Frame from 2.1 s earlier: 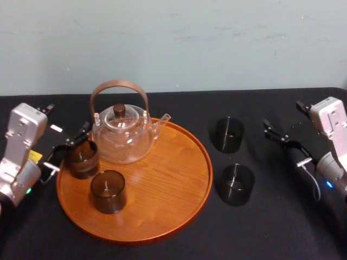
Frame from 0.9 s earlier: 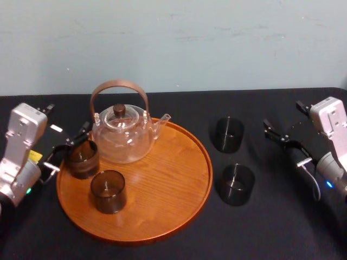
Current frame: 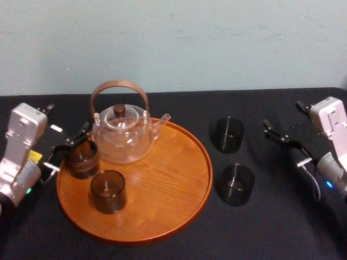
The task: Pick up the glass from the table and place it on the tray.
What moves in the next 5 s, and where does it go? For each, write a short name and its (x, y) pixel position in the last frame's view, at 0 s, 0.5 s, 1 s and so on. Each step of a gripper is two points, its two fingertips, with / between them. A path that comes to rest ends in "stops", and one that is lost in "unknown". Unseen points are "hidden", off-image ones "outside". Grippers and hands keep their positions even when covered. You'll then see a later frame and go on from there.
robot's right gripper: (267, 119)/(298, 103) (267, 119)/(298, 103) (268, 120)/(298, 105) (271, 134)/(300, 118) (268, 170)/(292, 147) (262, 193)/(281, 166) (254, 195)/(272, 170) (247, 197)/(265, 172) (241, 193)/(258, 168) (232, 190)/(249, 166) (226, 189)/(242, 164)

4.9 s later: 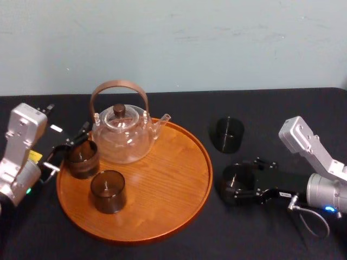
smoky glass cup: (237, 185) (237, 185) (238, 174) (238, 163) (239, 152) (213, 151) (189, 162) (177, 180) (174, 184) (174, 188) (175, 188)
robot's right gripper: (227, 188)/(243, 164) (226, 188)/(242, 164) (227, 187)/(242, 164) (232, 176)/(247, 153) (227, 155)/(243, 131) (200, 155)/(213, 129) (177, 170)/(189, 144) (166, 186)/(177, 158) (163, 190)/(174, 163) (164, 193)/(175, 167) (164, 194)/(176, 168)

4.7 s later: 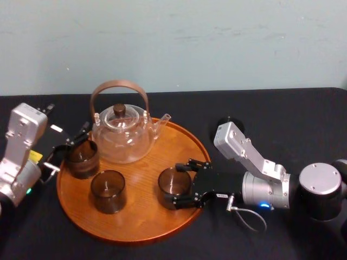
robot's right gripper: (164, 194)/(176, 167) (165, 194)/(176, 168) (164, 196)/(177, 167) (170, 196)/(182, 166) (193, 201)/(205, 172) (225, 191)/(240, 164) (246, 162)/(269, 144) (246, 153)/(270, 137) (238, 145)/(261, 129) (229, 141)/(252, 126) (221, 138)/(244, 123)

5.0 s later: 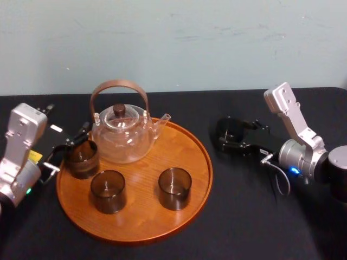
smoky glass cup: (229, 135) (228, 135) (228, 135) (228, 135) (229, 131) (227, 121) (207, 126) (194, 133) (184, 140) (182, 144) (182, 148)
robot's right gripper: (221, 138)/(244, 123) (217, 135)/(239, 120) (216, 135)/(239, 120) (218, 134)/(238, 121) (219, 131)/(240, 117) (217, 120)/(237, 104) (196, 129)/(214, 110) (183, 136)/(200, 116) (175, 143)/(192, 123) (171, 147)/(188, 127) (172, 152)/(188, 132)

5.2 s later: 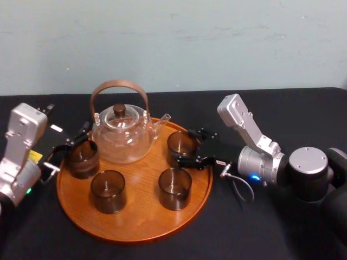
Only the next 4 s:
robot's right gripper: (172, 152)/(188, 133) (172, 153)/(189, 133) (172, 154)/(190, 133) (179, 156)/(197, 135) (197, 157)/(215, 135) (221, 143)/(241, 122) (251, 120)/(279, 106) (254, 126)/(283, 115) (254, 126)/(282, 115)

